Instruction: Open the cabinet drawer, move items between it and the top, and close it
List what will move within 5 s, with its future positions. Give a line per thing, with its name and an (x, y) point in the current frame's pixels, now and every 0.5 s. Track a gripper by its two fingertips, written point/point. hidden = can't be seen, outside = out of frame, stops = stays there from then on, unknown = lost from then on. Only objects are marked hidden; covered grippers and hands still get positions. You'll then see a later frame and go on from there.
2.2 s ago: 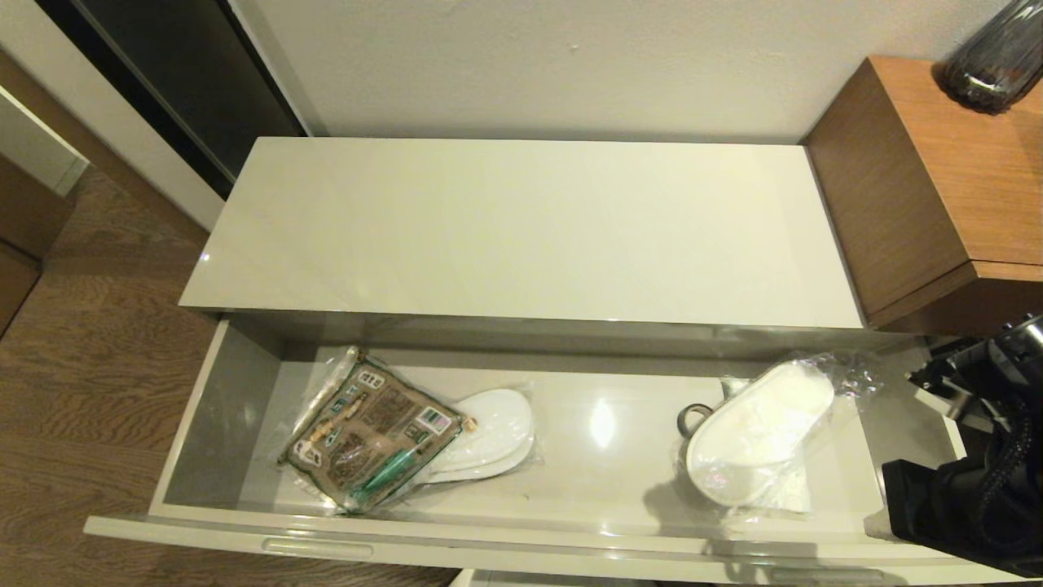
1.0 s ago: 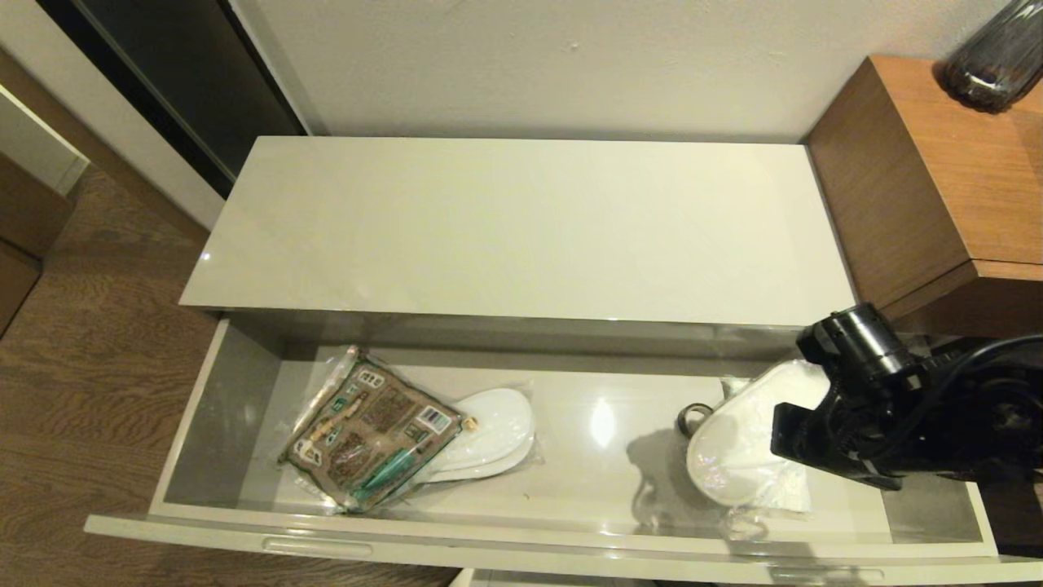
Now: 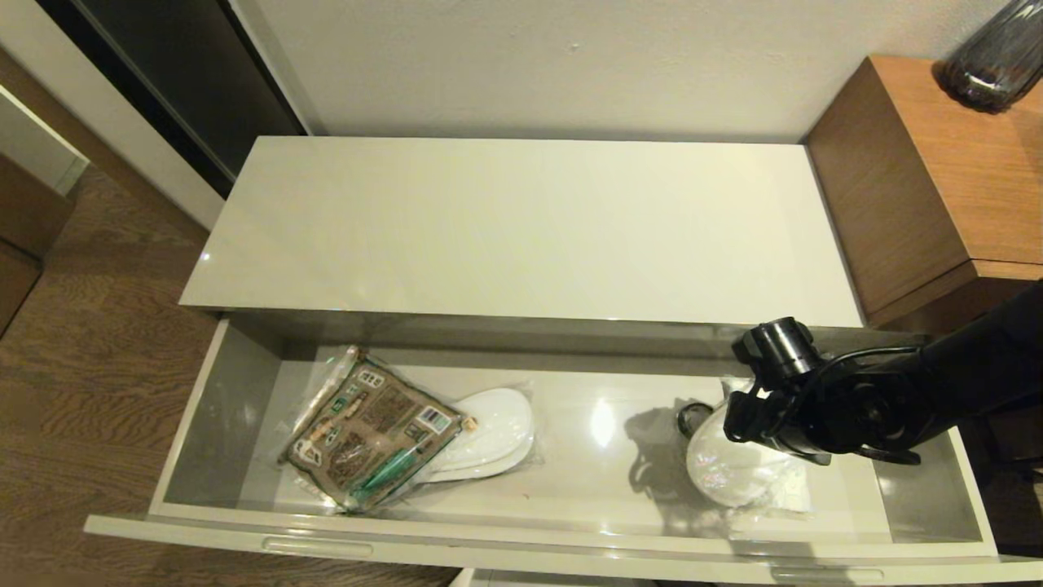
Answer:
robot's right gripper: (749, 436)/(751, 436) (756, 446)/(758, 447) (770, 433)/(772, 433) (762, 417)/(764, 418) (743, 409)/(754, 412) (714, 409)/(765, 421) (706, 410)/(772, 424) (726, 407)/(805, 420) (744, 389)/(832, 409) (747, 396)/(832, 423) (767, 426)/(853, 458)

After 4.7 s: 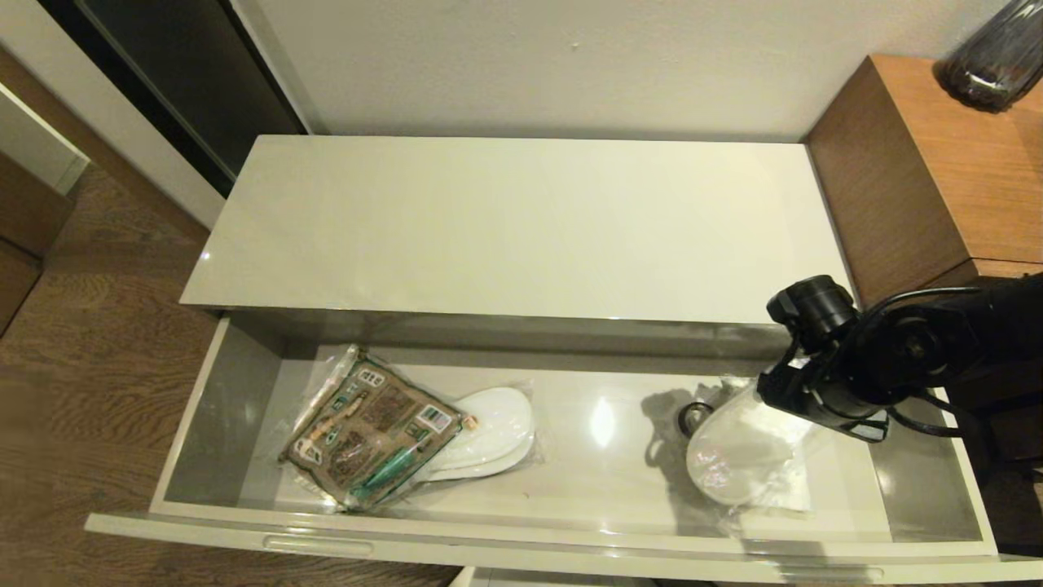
white slippers in plastic bag: (763, 432) (763, 432) (763, 432) (763, 432) (764, 433) (770, 435) (774, 432) (773, 413) (771, 387) (783, 373) (794, 355)
robot's right gripper: (755, 406)/(842, 434) (763, 433)/(846, 465) (750, 440)/(826, 472) (741, 442)/(813, 469) (753, 449)/(798, 466) (780, 450)/(782, 451) (783, 441)/(786, 442) (780, 423)/(784, 424) (775, 403)/(779, 404) (782, 394)/(786, 395) (803, 374)/(807, 375)

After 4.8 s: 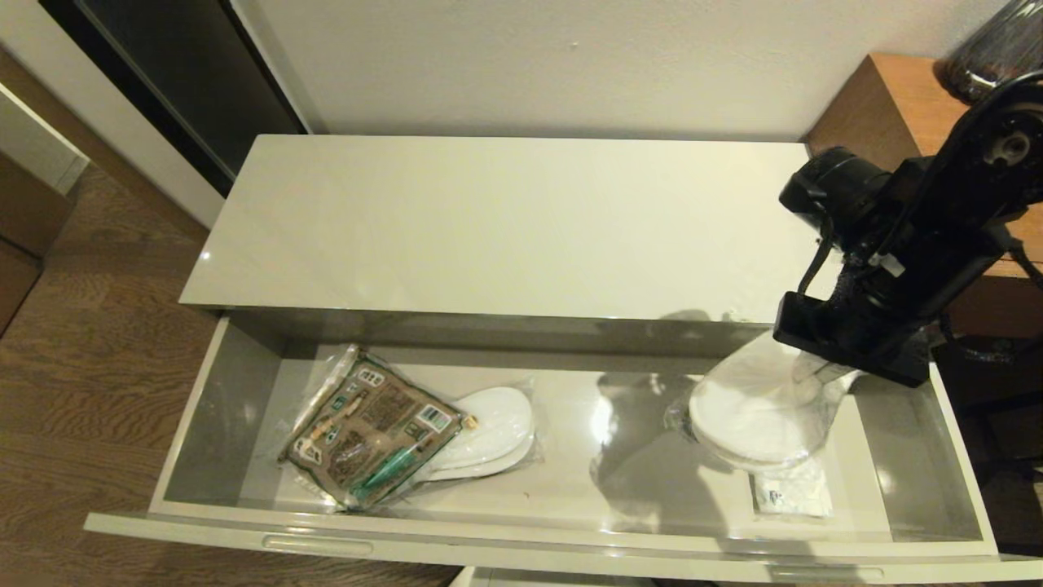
white slippers in plastic bag: (795, 369) (791, 334) (788, 300) (797, 254) (805, 222) (800, 218) (792, 231) stops
robot's right gripper: (797, 387)/(800, 388) (785, 339)/(788, 340) (785, 298)/(789, 298) (803, 255)/(806, 255) (812, 211)/(816, 211) (801, 214)/(828, 210) (778, 229)/(851, 219) (830, 434)/(912, 437) outside outside outside

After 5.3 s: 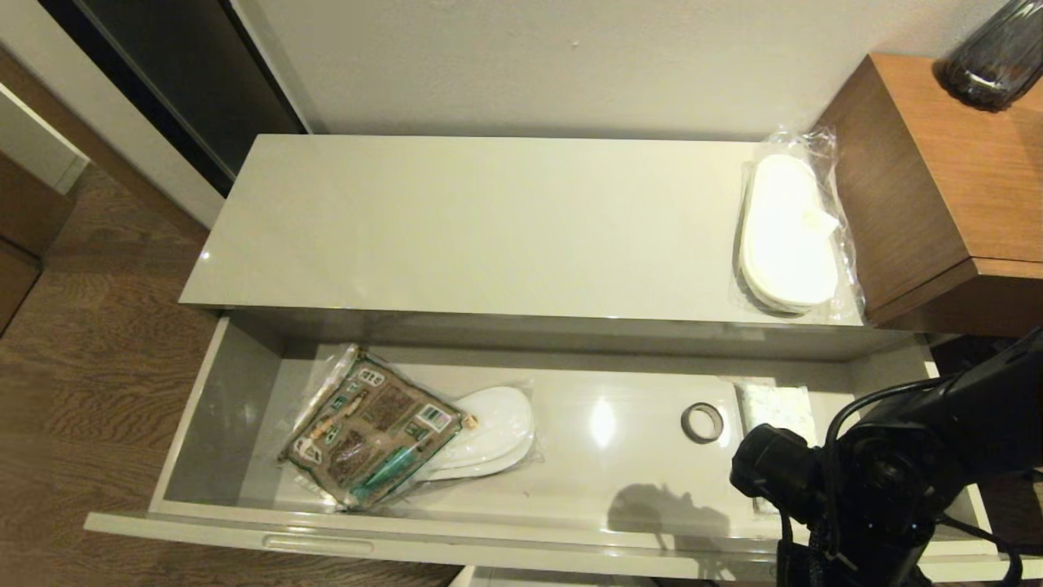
white slippers in plastic bag: (792, 232) (790, 232) (787, 232) (792, 230) (794, 207) stops
glossy white cabinet drawer: (564, 444) (564, 427) (564, 411) (567, 354) (569, 339) stops
robot's right gripper: outside outside (782, 515)/(785, 516) (766, 405)/(768, 406) (780, 391)/(782, 392) (786, 442)/(789, 443) (910, 460)/(914, 462) outside outside outside outside

